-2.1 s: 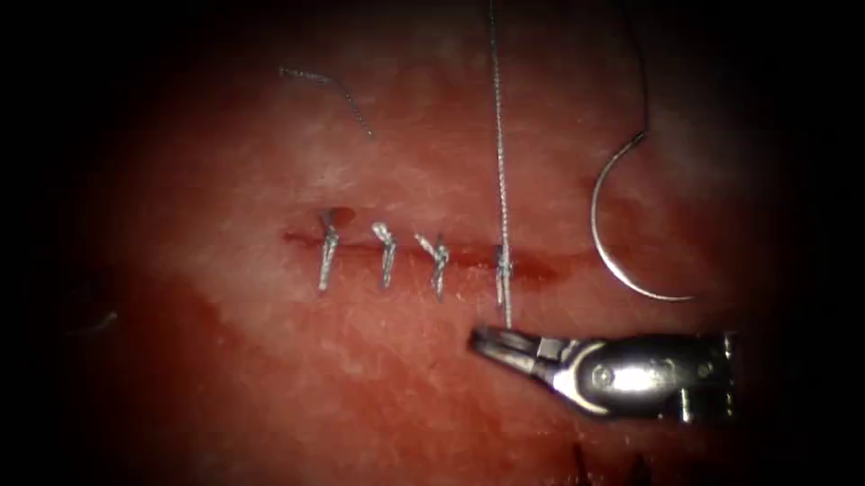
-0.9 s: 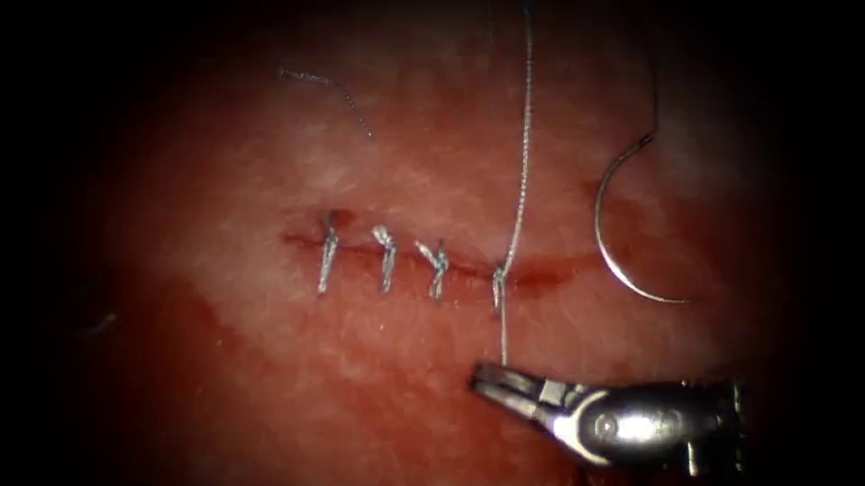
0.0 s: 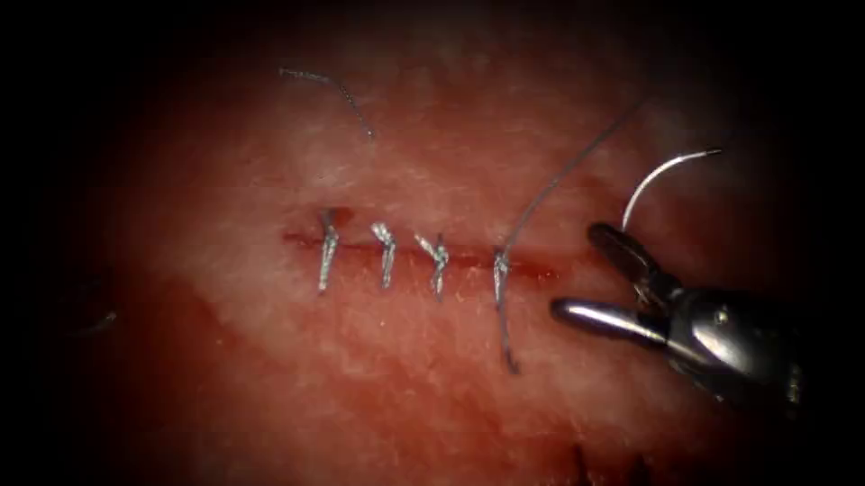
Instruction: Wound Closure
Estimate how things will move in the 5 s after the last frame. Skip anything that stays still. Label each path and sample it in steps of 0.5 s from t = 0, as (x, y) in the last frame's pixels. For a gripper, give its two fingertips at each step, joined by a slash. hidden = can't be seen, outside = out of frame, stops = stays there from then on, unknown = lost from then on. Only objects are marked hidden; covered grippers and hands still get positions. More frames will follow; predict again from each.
curved suture needle: (638, 223) (639, 224) (643, 226) (645, 228) (647, 231) (649, 234) (649, 234) (653, 236) (643, 252) (578, 313) (578, 313)
long grey suture thread: (601, 138) (608, 143) (628, 142) (634, 139) (635, 129) (662, 149) (665, 147) (696, 163) (669, 240) (358, 362) (303, 242)
left gripper: outside outside outside outside outside outside outside outside outside (605, 207)/(600, 248) (459, 328)/(450, 477)
right gripper: (592, 229)/(553, 308) (526, 197)/(495, 257) (486, 176)/(451, 233) (461, 169)/(430, 216) (458, 189)/(446, 210) (544, 162)/(503, 221) (459, 161)/(421, 216) (452, 162)/(426, 205) (556, 171)/(515, 232) (730, 278)/(698, 345) (738, 332)/(702, 404)

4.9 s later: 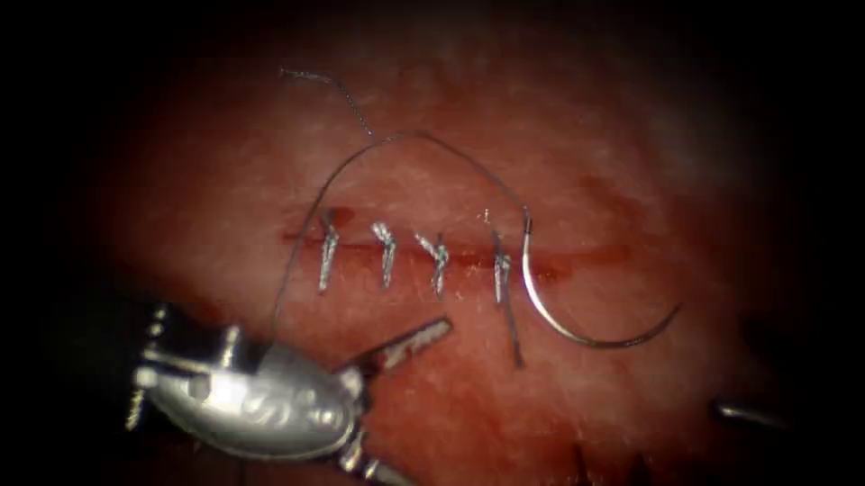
short grey suture tail: (512, 324) (512, 326) (511, 327) (504, 328) (502, 326) (499, 325) (496, 328) (492, 339) (303, 343) (142, 364) (144, 373)
left gripper: (449, 325)/(439, 484) (499, 337)/(495, 439) (538, 348)/(538, 394) (534, 352)/(534, 365) (535, 342)/(535, 356) (538, 340)/(540, 354) (537, 345)/(539, 359) (529, 360)/(530, 374) (327, 355)/(327, 369) (133, 280)/(163, 375) (119, 233)/(160, 372)
right gripper: (750, 337)/(715, 406) (688, 311)/(652, 395) (631, 292)/(595, 388) (586, 295)/(557, 389) (509, 276)/(490, 361) (454, 253)/(440, 336) (431, 237)/(417, 321) (458, 234)/(437, 320) (548, 244)/(519, 333) (606, 270)/(568, 365) (616, 277)/(574, 375)

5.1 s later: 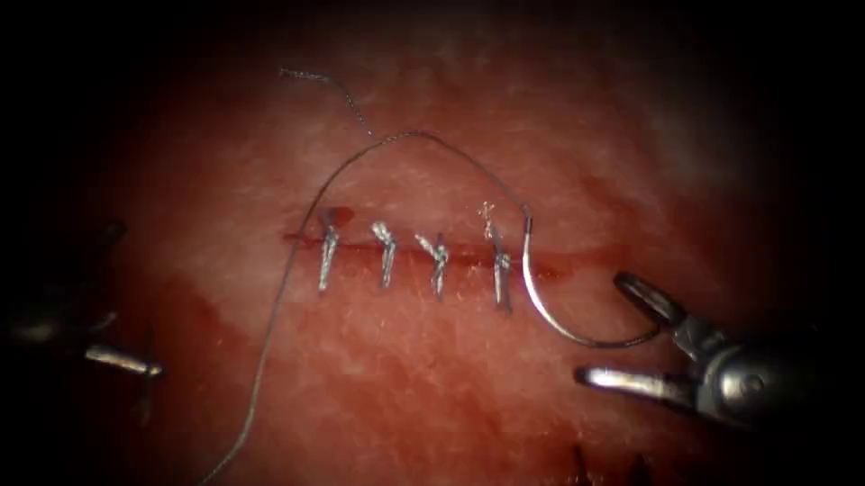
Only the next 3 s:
short grey suture tail: (147, 374) (130, 282) (200, 237) (208, 230) (210, 230) (211, 227) (206, 222)
left gripper: (120, 227)/(162, 370) (103, 159)/(145, 275) (202, 185)/(212, 248) (184, 188)/(181, 285) (192, 179)/(209, 309) (249, 186)/(269, 309) (312, 207)/(313, 307)
right gripper: (618, 277)/(576, 375) (634, 251)/(592, 351) (624, 249)/(580, 346) (622, 246)/(577, 344) (612, 239)/(580, 324) (604, 228)/(582, 315) (601, 216)/(582, 319)

